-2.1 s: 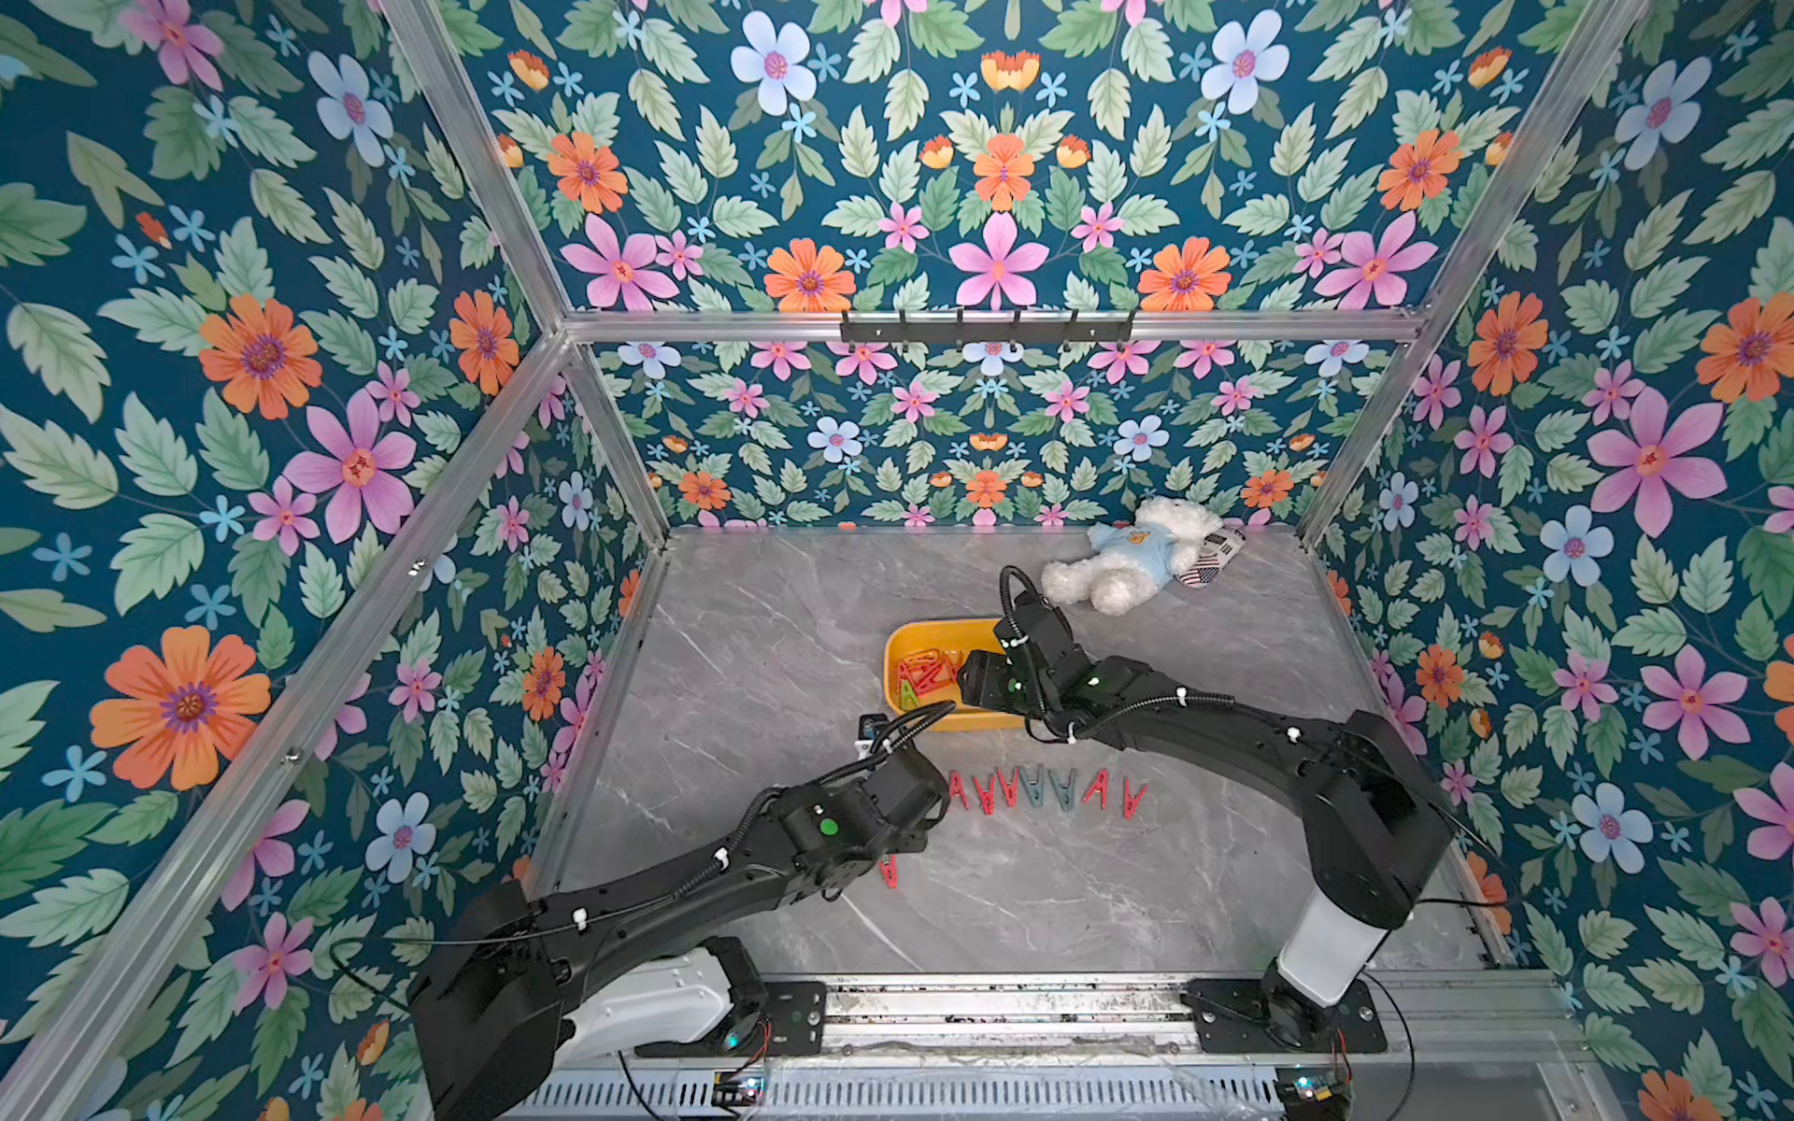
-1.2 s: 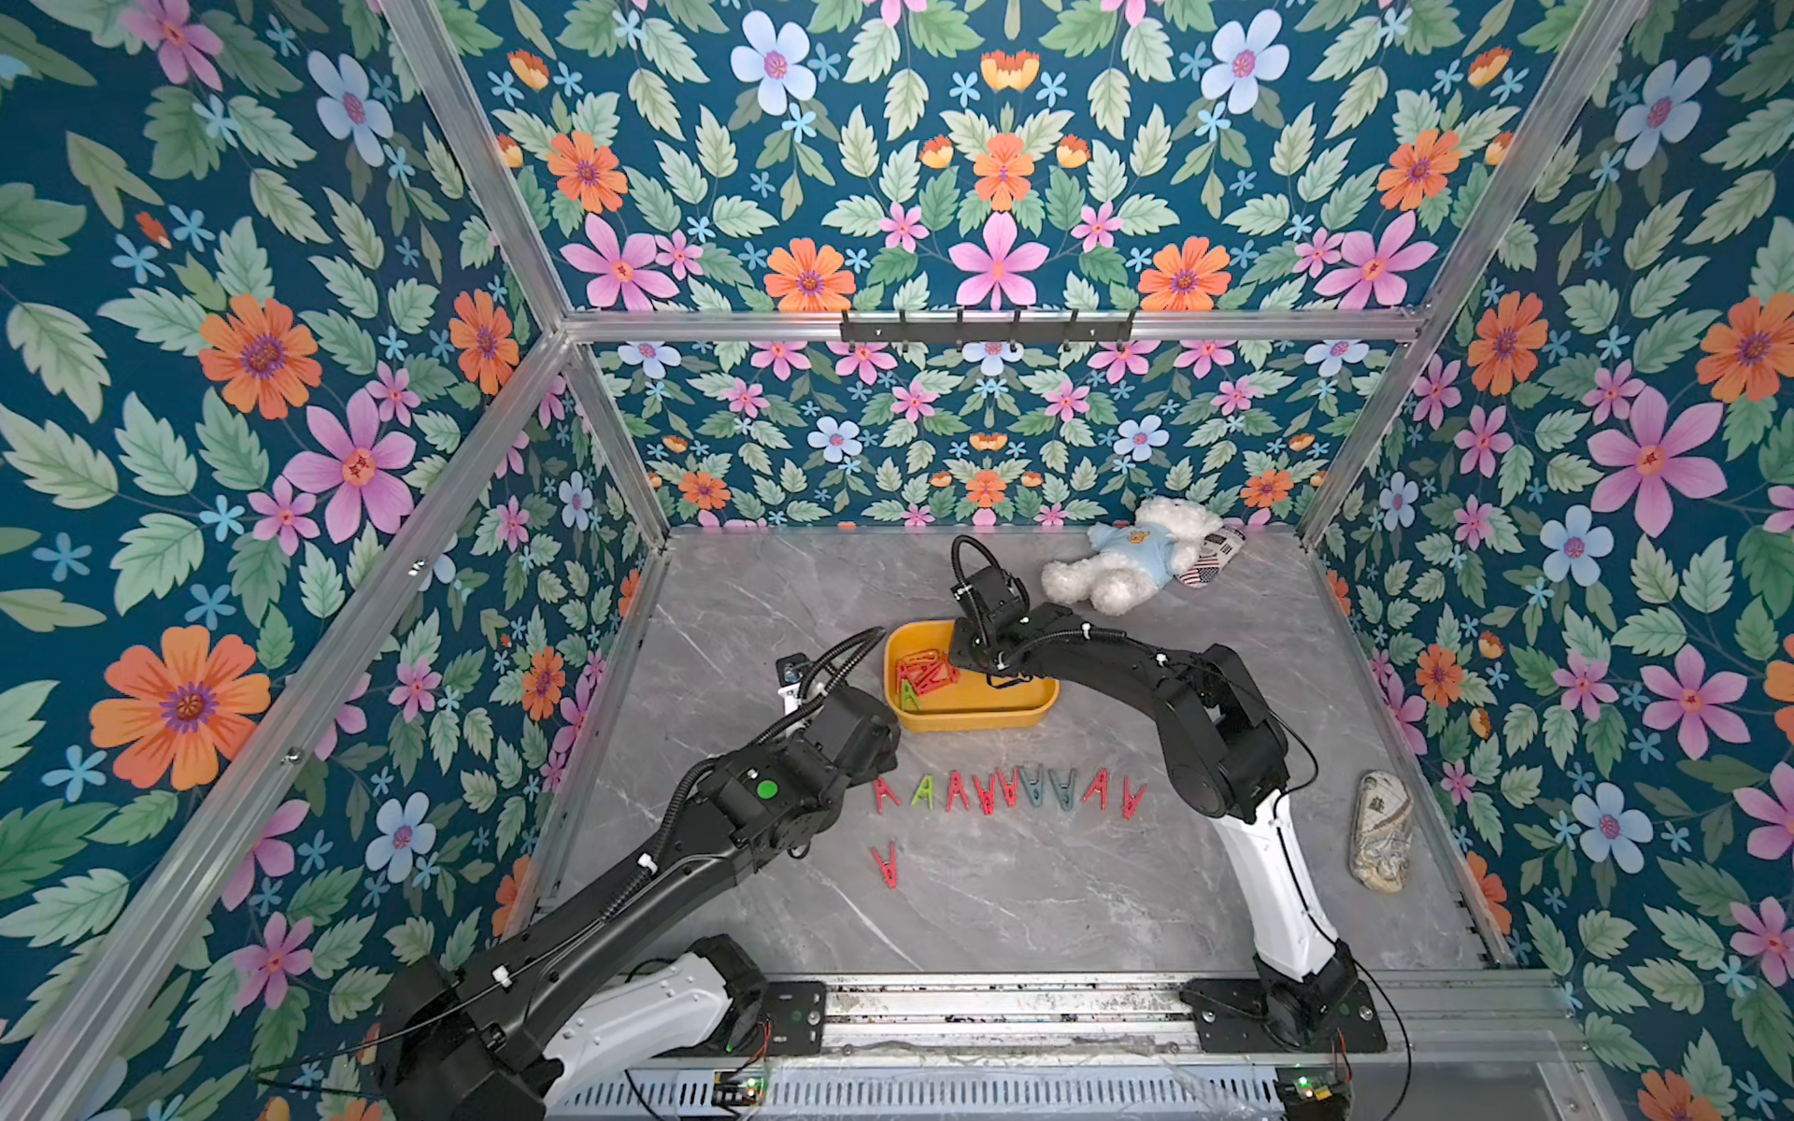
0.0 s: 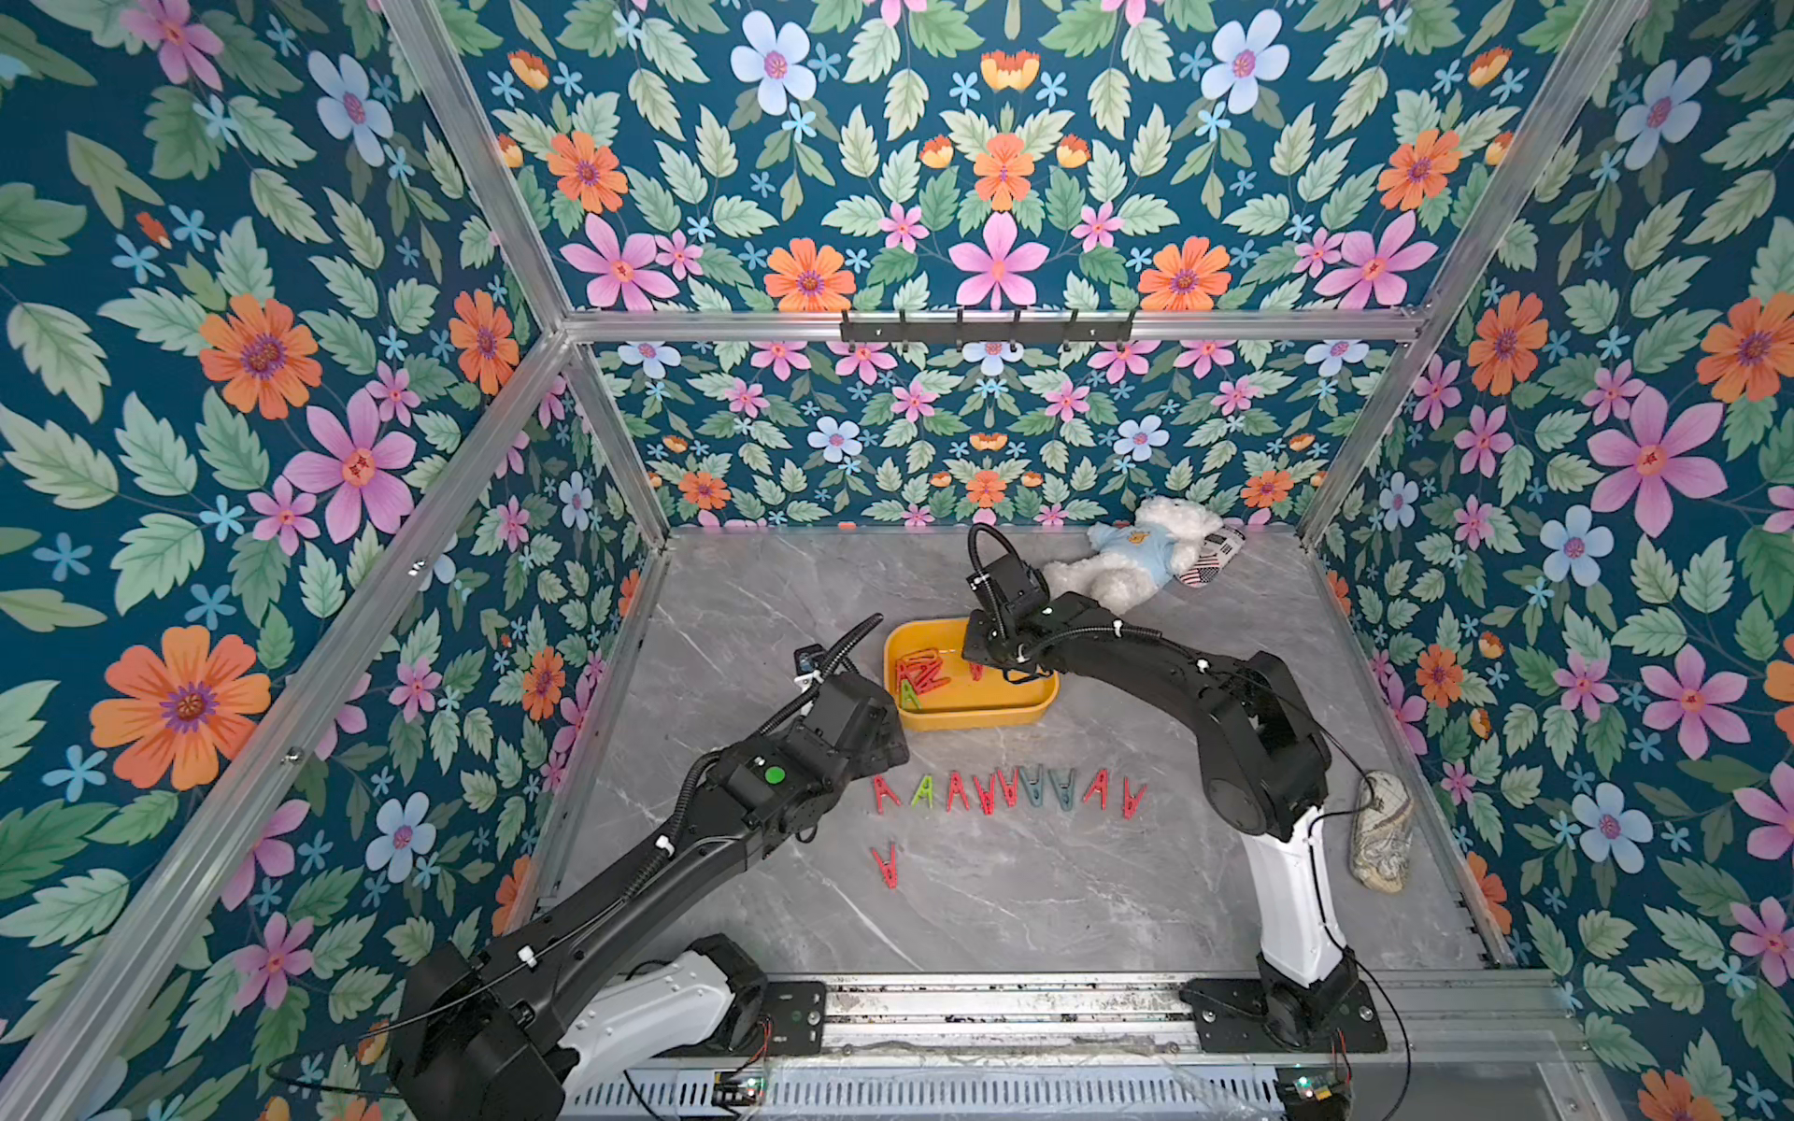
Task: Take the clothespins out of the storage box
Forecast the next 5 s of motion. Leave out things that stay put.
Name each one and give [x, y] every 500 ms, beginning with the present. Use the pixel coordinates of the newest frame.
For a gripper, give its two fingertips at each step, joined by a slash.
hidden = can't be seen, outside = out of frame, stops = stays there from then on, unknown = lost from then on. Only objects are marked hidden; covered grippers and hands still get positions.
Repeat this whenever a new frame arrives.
red clothespin: [978, 667] hidden [1102, 838] [1113, 861] [1120, 877] stops
robot's left gripper: [819, 741]/[891, 722] [874, 718]/[944, 707] [907, 701]/[975, 695] [911, 703]/[978, 697] [911, 704]/[978, 699] [912, 699]/[977, 695] [913, 683]/[952, 680] [917, 678]/[940, 676] [919, 678]/[941, 678] [948, 674]/[969, 673] [945, 662]/[962, 662]
robot's right gripper: [976, 648]/[977, 648] [1035, 691]/[1037, 691] [1087, 779]/[1088, 779] [1122, 836]/[1123, 836] [1124, 858]/[1126, 859] [1103, 827]/[1124, 833] [1052, 741]/[1102, 755] [1039, 699]/[1099, 716] [1037, 684]/[1096, 701] stops

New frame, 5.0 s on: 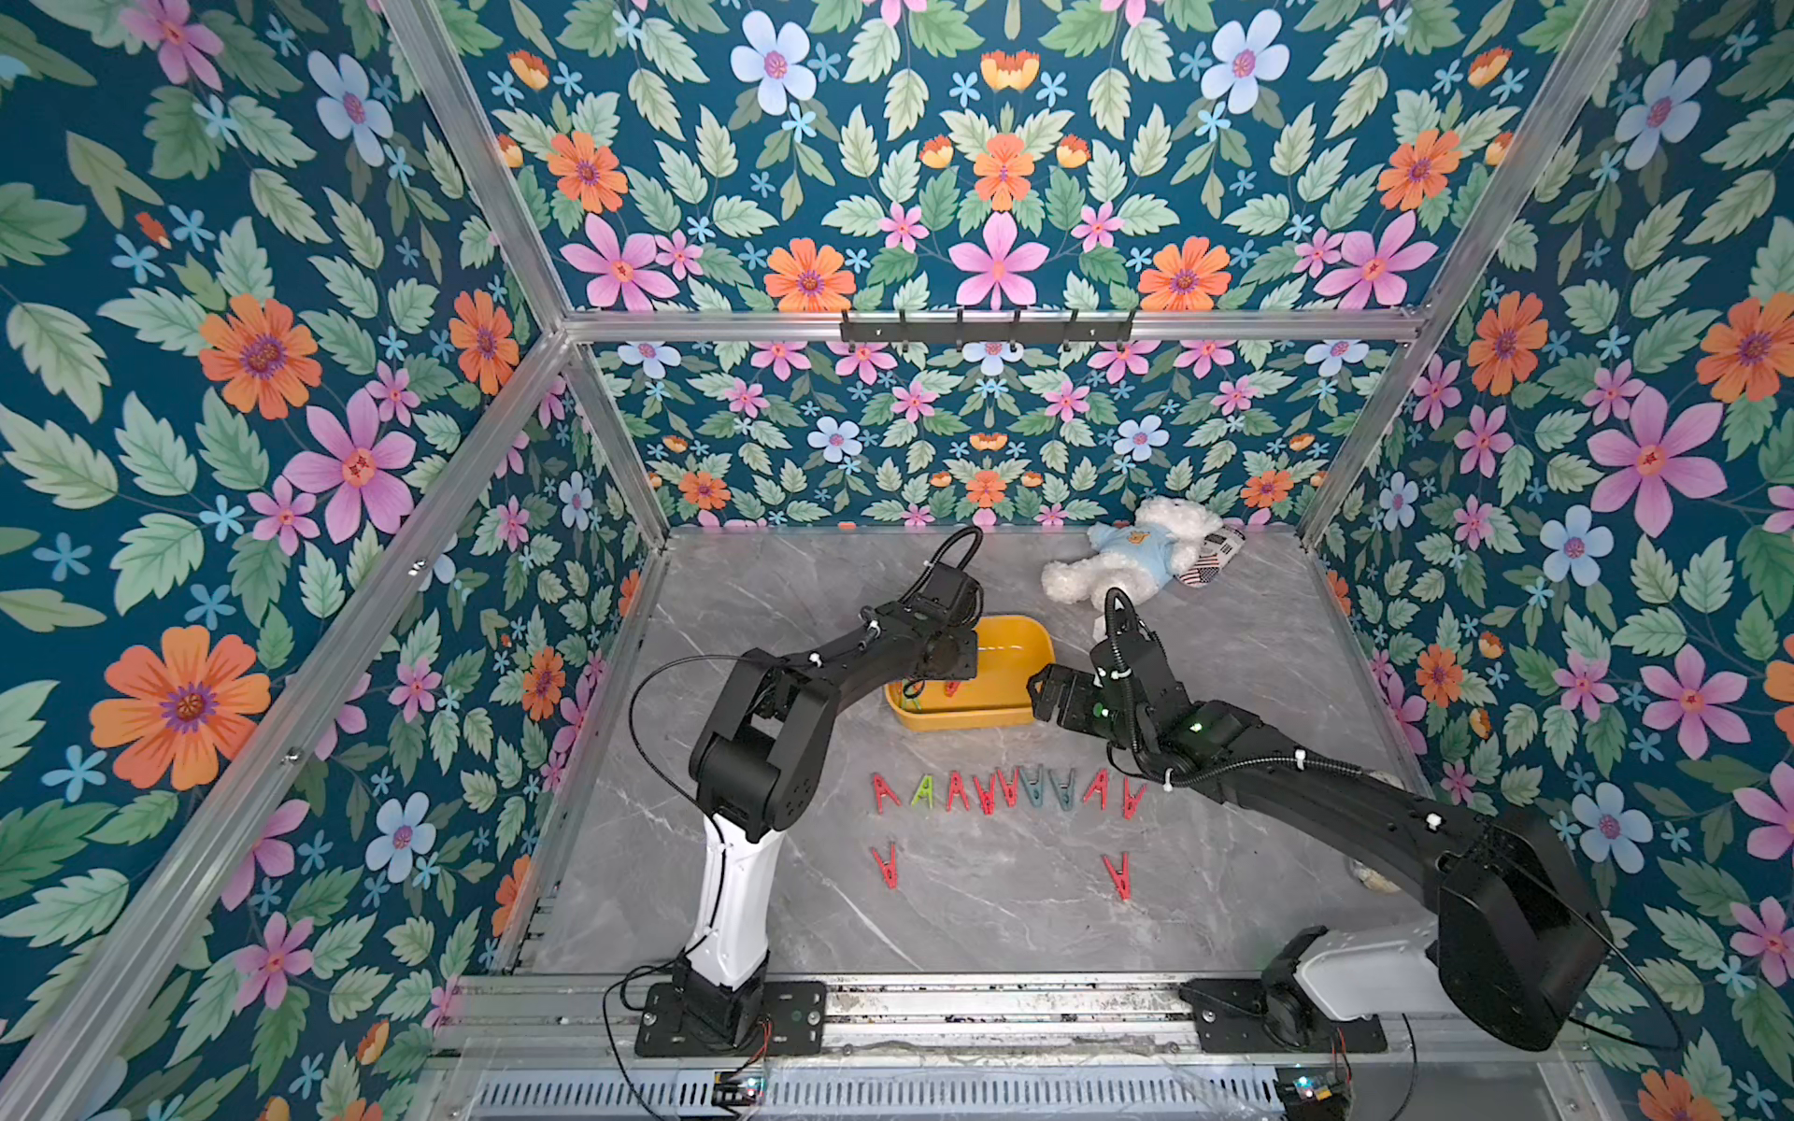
red clothespin: [947, 681] [947, 681] [942, 693] [933, 737] hidden hidden hidden [928, 869] stops
robot's left gripper: [944, 662]/[963, 662] [948, 665]/[954, 665] [947, 652]/[949, 652] [932, 699]/[935, 699] [920, 793]/[922, 792] [910, 843]/[912, 842] [910, 852]/[916, 849] [894, 811]/[916, 801] [803, 754]/[872, 717] [794, 744]/[864, 714] [790, 747]/[859, 716]
robot's right gripper: [1028, 683]/[1087, 700] [1027, 682]/[1085, 699] [1022, 679]/[1079, 694] [1004, 683]/[1058, 693] [997, 700]/[1048, 707] [995, 709]/[1047, 716] [992, 709]/[1044, 716] [966, 682]/[1019, 689] [927, 660]/[967, 667] [916, 653]/[946, 659] [912, 648]/[930, 651]

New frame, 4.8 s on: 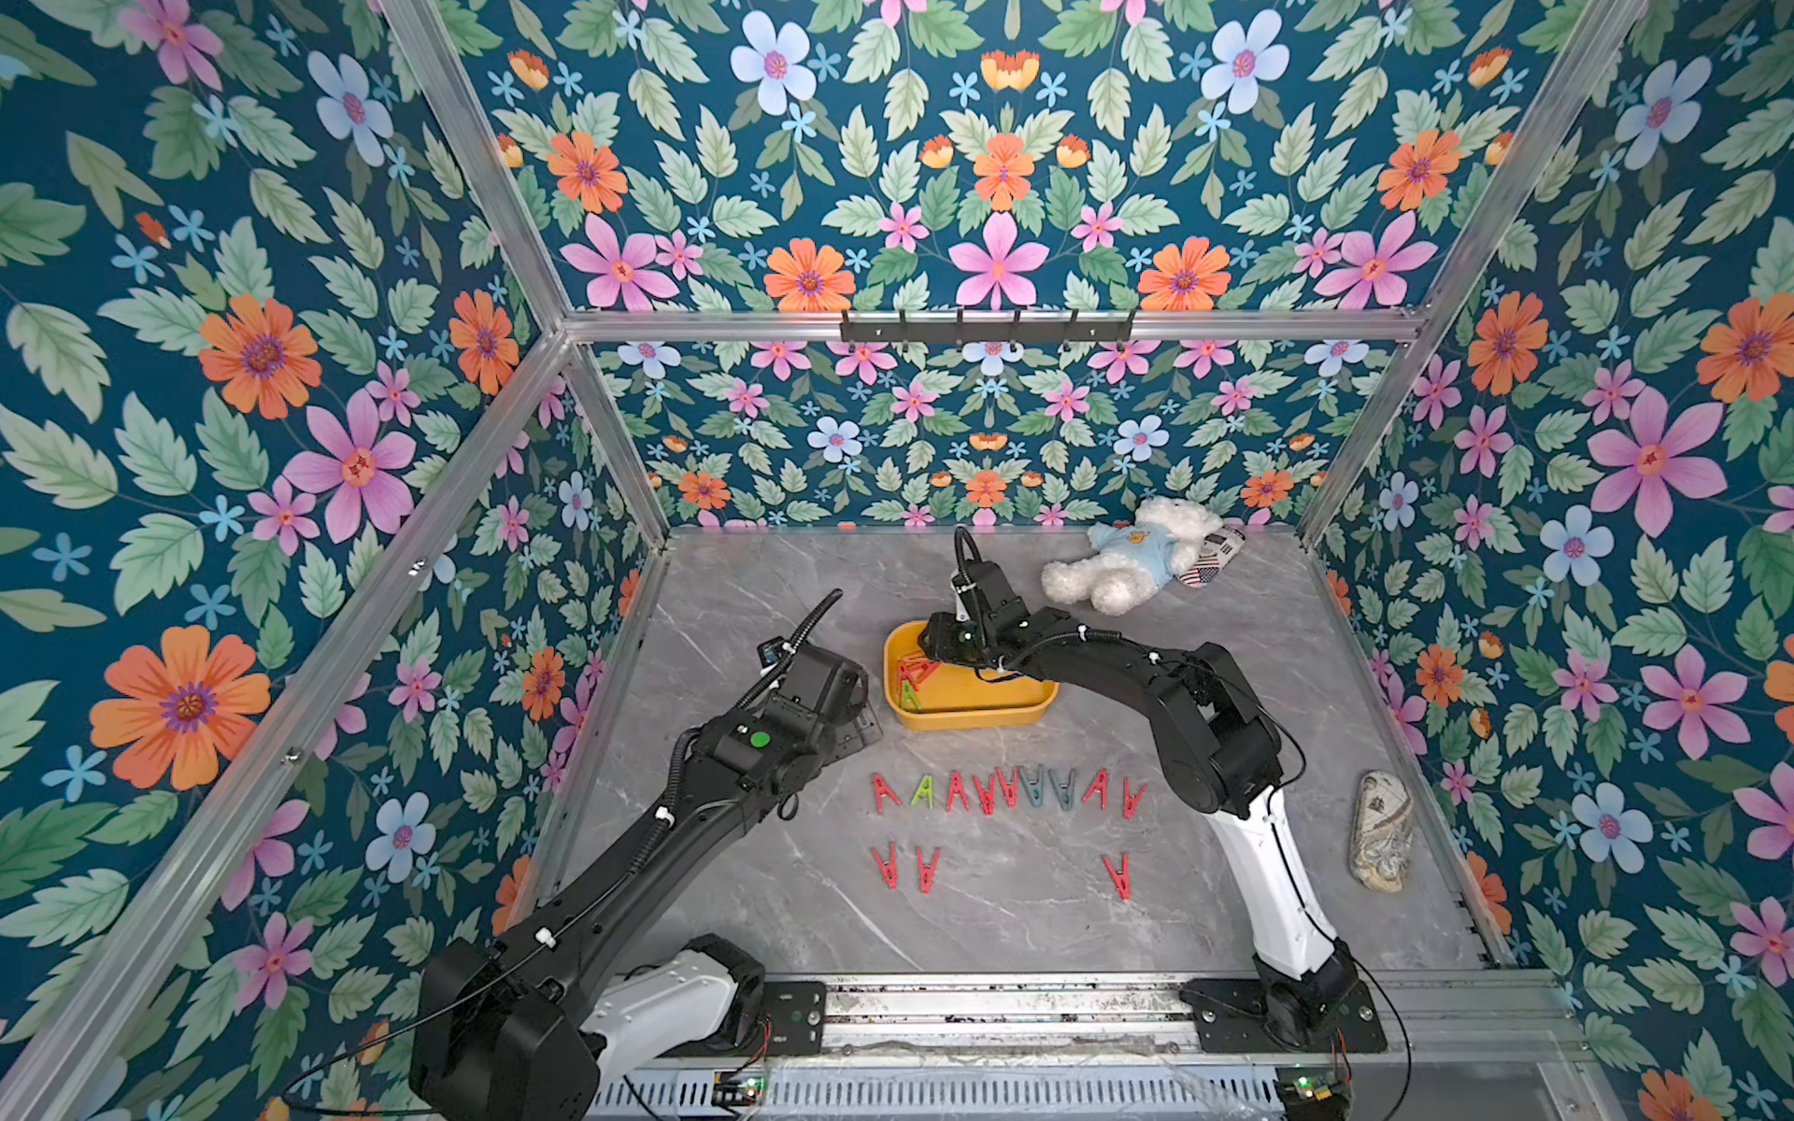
orange clothespin: [925, 661] hidden hidden hidden hidden hidden hidden hidden hidden hidden [1079, 877]
robot's left gripper: [792, 745]/[861, 714] [789, 752]/[858, 721] [788, 757]/[856, 725] [801, 745]/[869, 715] [833, 720]/[902, 701] [855, 712]/[922, 702] [862, 714]/[928, 706] [864, 719]/[930, 712] [863, 721]/[929, 713] [865, 721]/[930, 712] [883, 701]/[932, 692]
robot's right gripper: [913, 643]/[938, 647] [906, 658]/[921, 660] [915, 667]/[919, 667] [934, 659]/[935, 659] [987, 708]/[989, 708] [1037, 796]/[1039, 797] [1051, 854]/[1053, 855] [1071, 886]/[1074, 887] [1068, 894]/[1075, 896] [1056, 858]/[1077, 866] [1065, 753]/[1106, 770]

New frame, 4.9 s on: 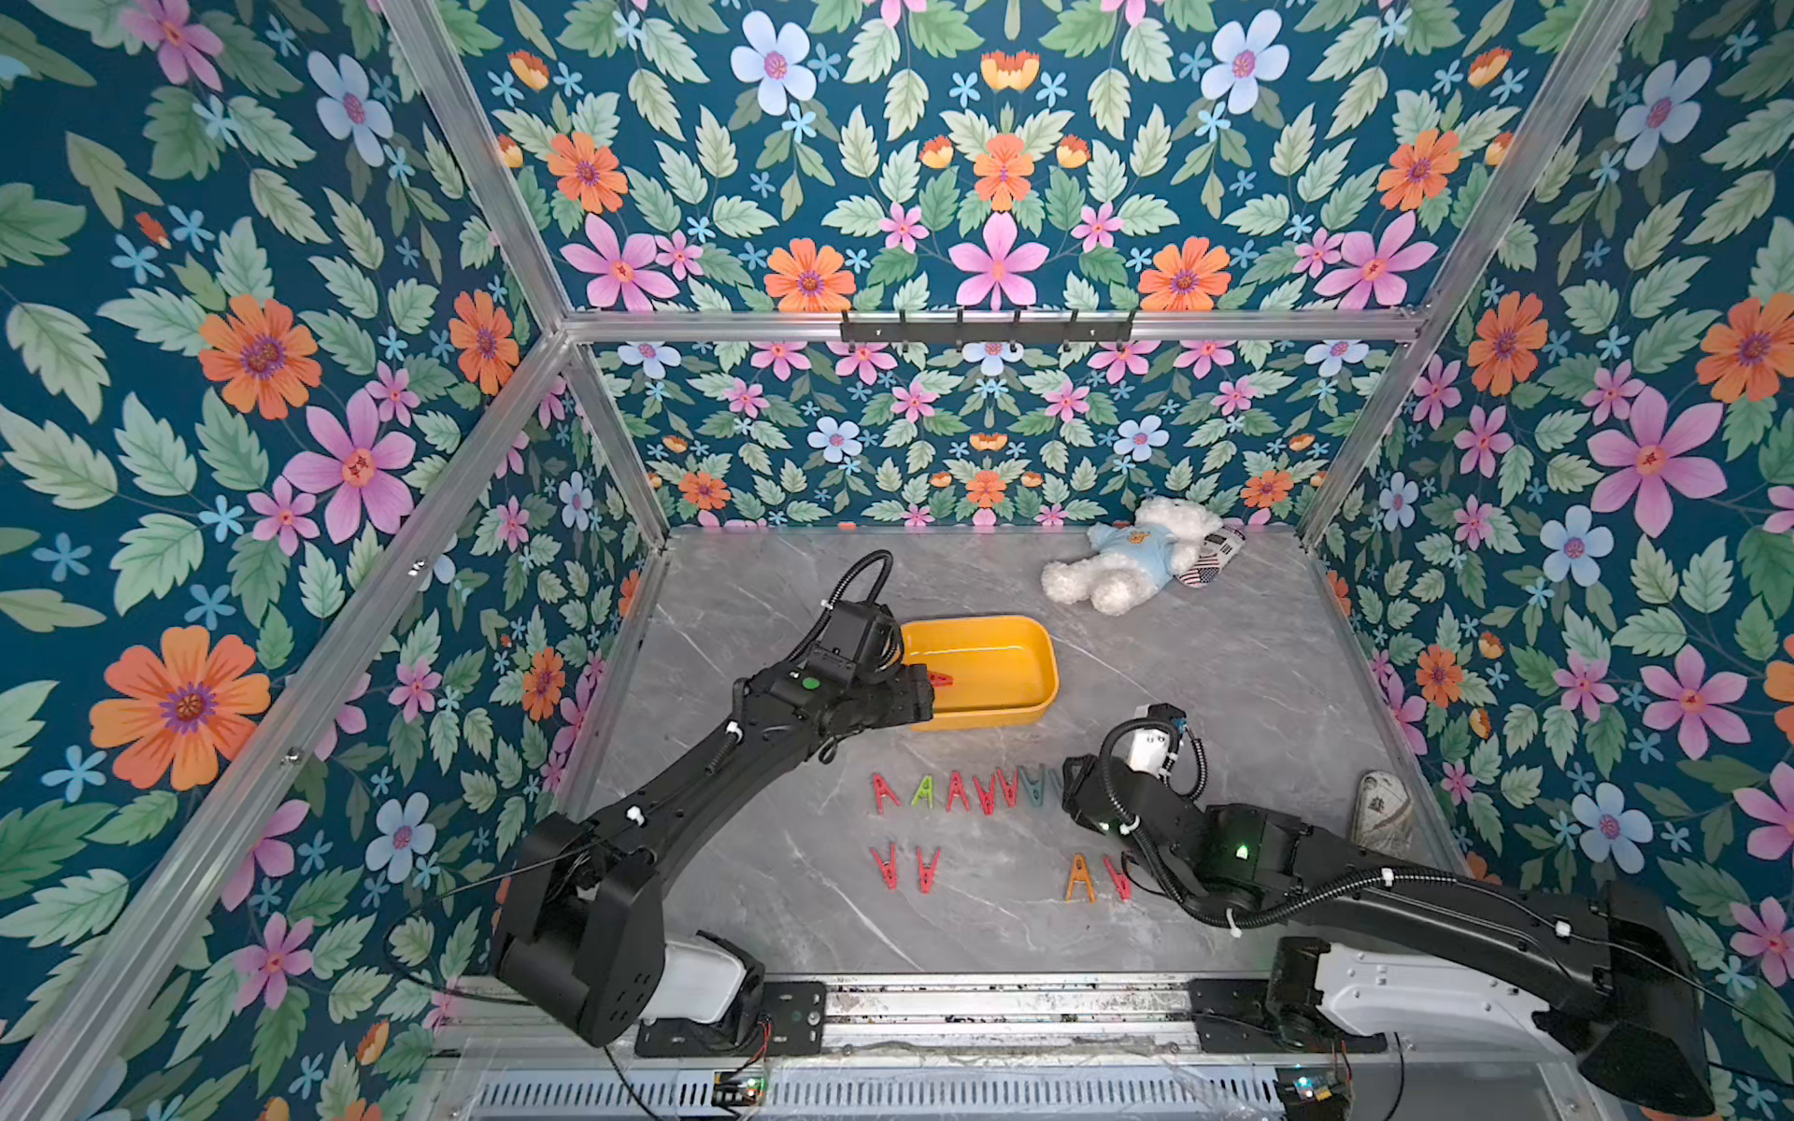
red clothespin: [928, 678] [928, 678] [928, 678] [931, 677] [934, 676] [939, 687] [952, 748] [965, 808] [967, 854] [964, 881] [964, 877]
robot's left gripper: [878, 704]/[932, 695] [909, 671]/[937, 667] [917, 667]/[939, 662] [929, 668]/[949, 663] [938, 663]/[943, 661] [944, 657]/[946, 656] [957, 696]/[959, 696] [968, 779]/[970, 779] [971, 841]/[973, 841] [964, 860]/[972, 860] [955, 822]/[990, 818]
robot's right gripper: [1067, 764]/[1105, 781] [1035, 693]/[1098, 713] [1035, 667]/[1097, 684] [1050, 657]/[1111, 676] [1049, 659]/[1110, 678] [1049, 666]/[1109, 683] [1050, 682]/[1106, 698] [1043, 708]/[1096, 721] [1038, 731]/[1090, 741] [1039, 732]/[1091, 744] [1027, 716]/[1080, 728]

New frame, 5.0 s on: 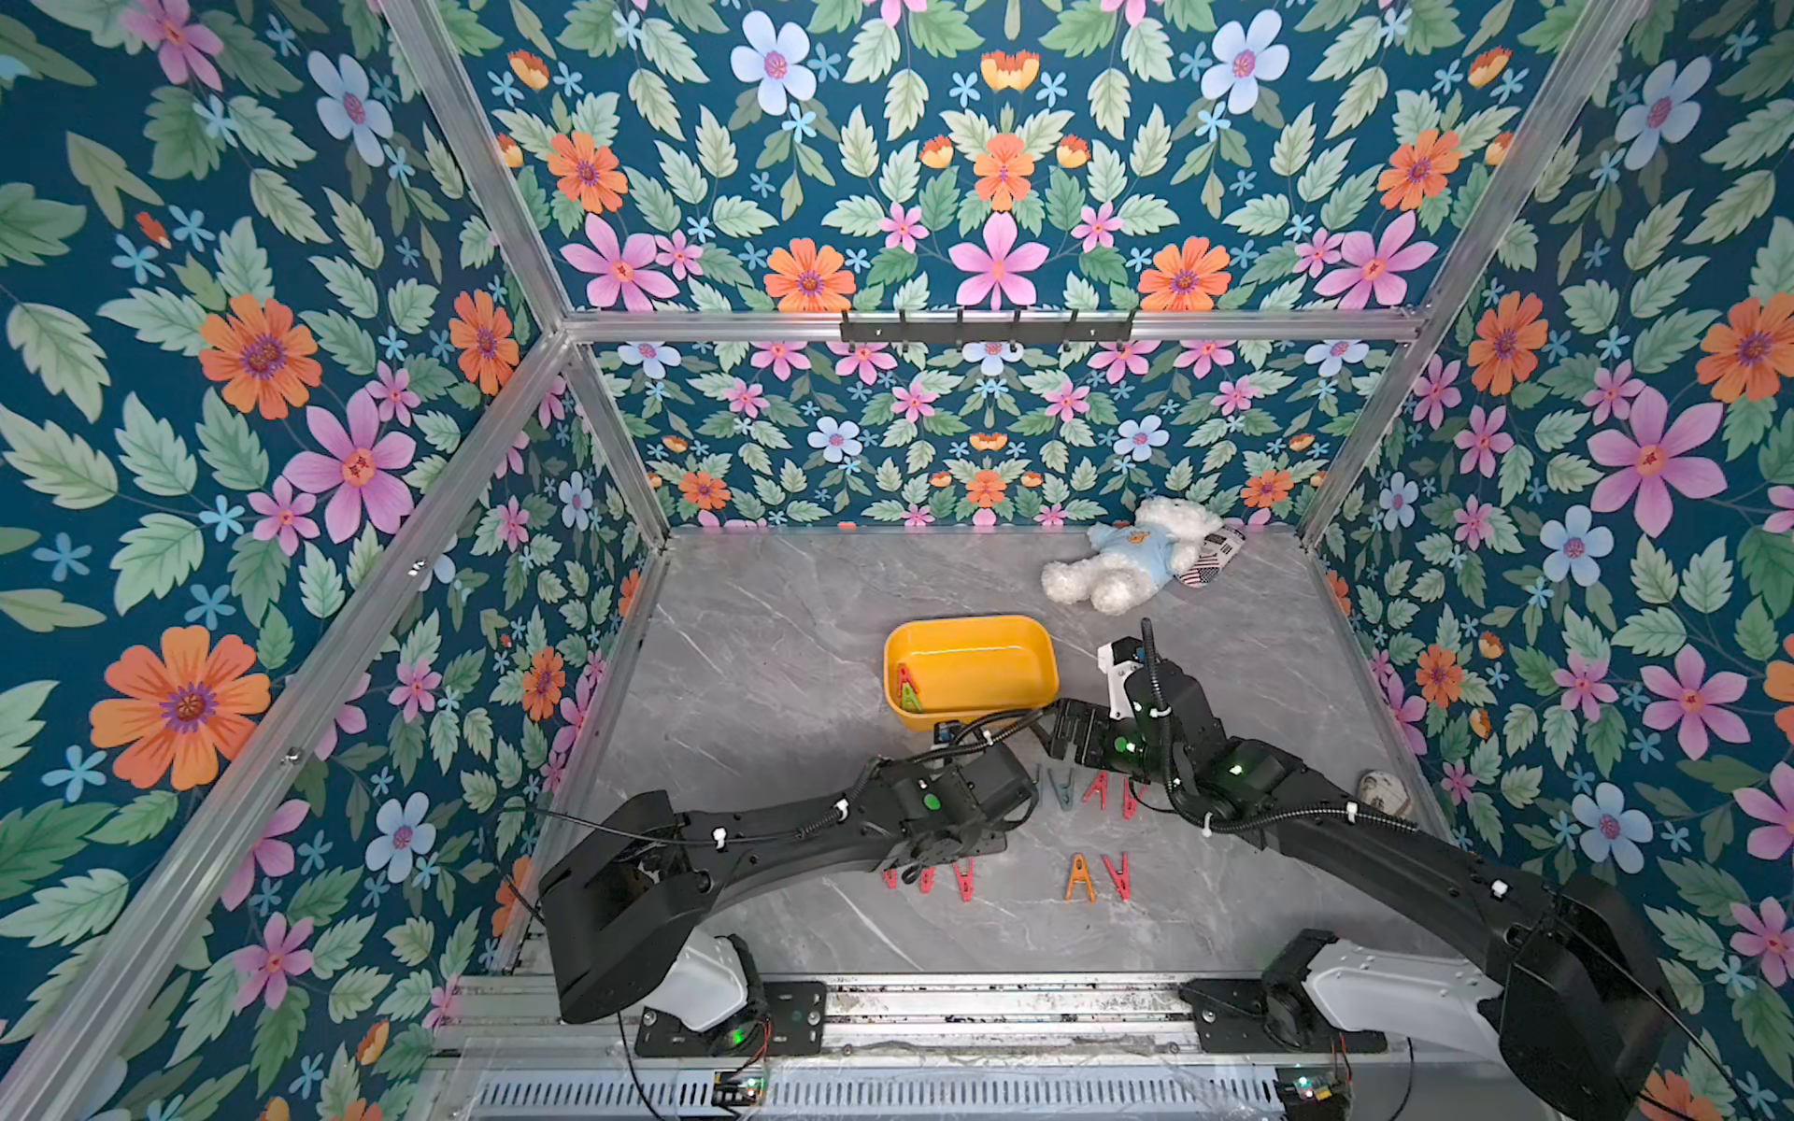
robot's left gripper: [957, 828]/[989, 824] [908, 731]/[977, 716] [900, 675]/[954, 662] [911, 673]/[942, 665] [913, 670]/[944, 663] [916, 672]/[946, 666] [908, 677]/[936, 673] [919, 674]/[940, 670] [913, 679]/[932, 676] stops
robot's right gripper: [1028, 718]/[1081, 730] [1013, 695]/[1067, 708] [1007, 681]/[1062, 695] [1021, 668]/[1076, 685] stops

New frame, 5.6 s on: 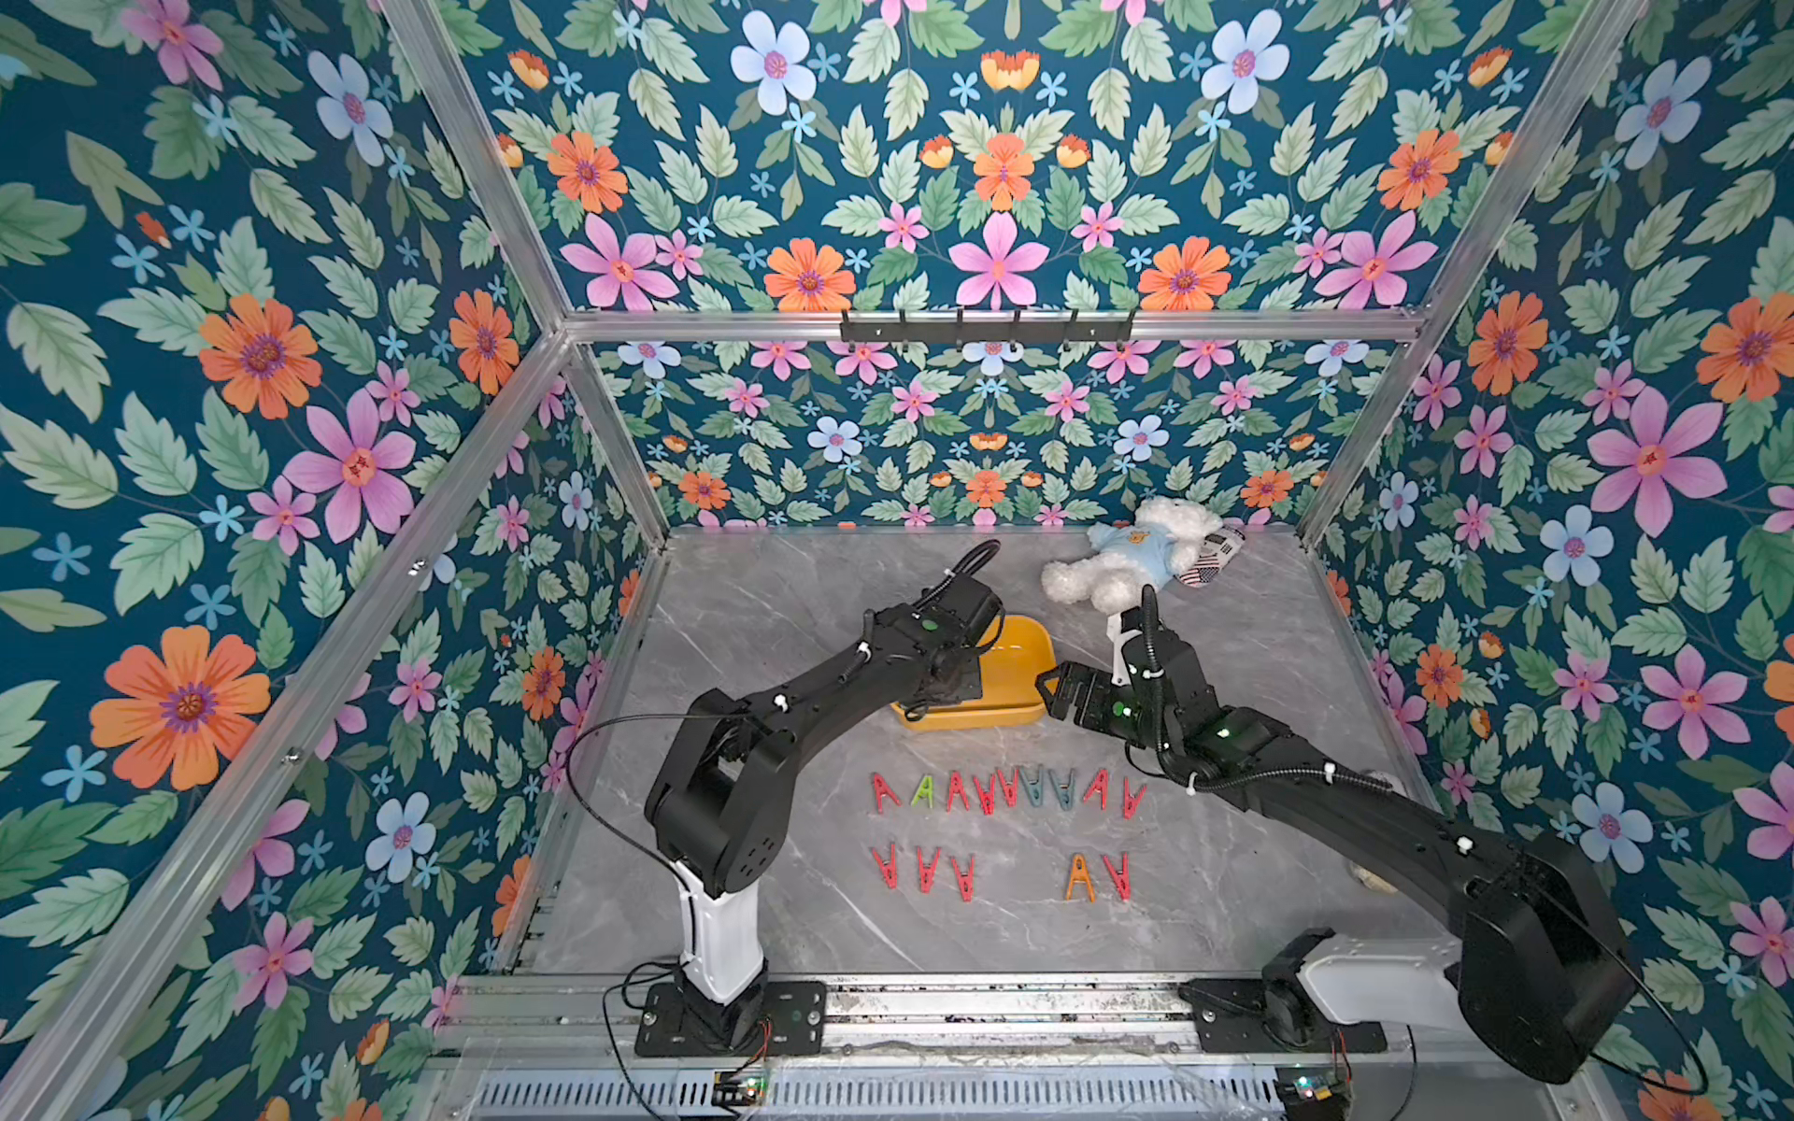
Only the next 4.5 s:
green clothespin: hidden hidden hidden [905, 698] [905, 698] [905, 698] hidden hidden hidden [914, 633]
robot's left gripper: [944, 689]/[947, 689] [976, 773]/[978, 774] [992, 856]/[994, 856] [989, 885]/[991, 885] [983, 887]/[1000, 889] [949, 823]/[1011, 826] [864, 738]/[940, 729] [846, 688]/[917, 673] [851, 674]/[917, 656] [844, 673]/[908, 653]
robot's right gripper: [1037, 680]/[1091, 697] [1062, 709]/[1113, 727] [1075, 735]/[1126, 753] [1077, 743]/[1129, 761] [1073, 743]/[1126, 762] [1055, 708]/[1110, 727] [1024, 667]/[1083, 684] [1029, 660]/[1070, 670] [1035, 657]/[1046, 659] [1035, 643]/[1037, 644]

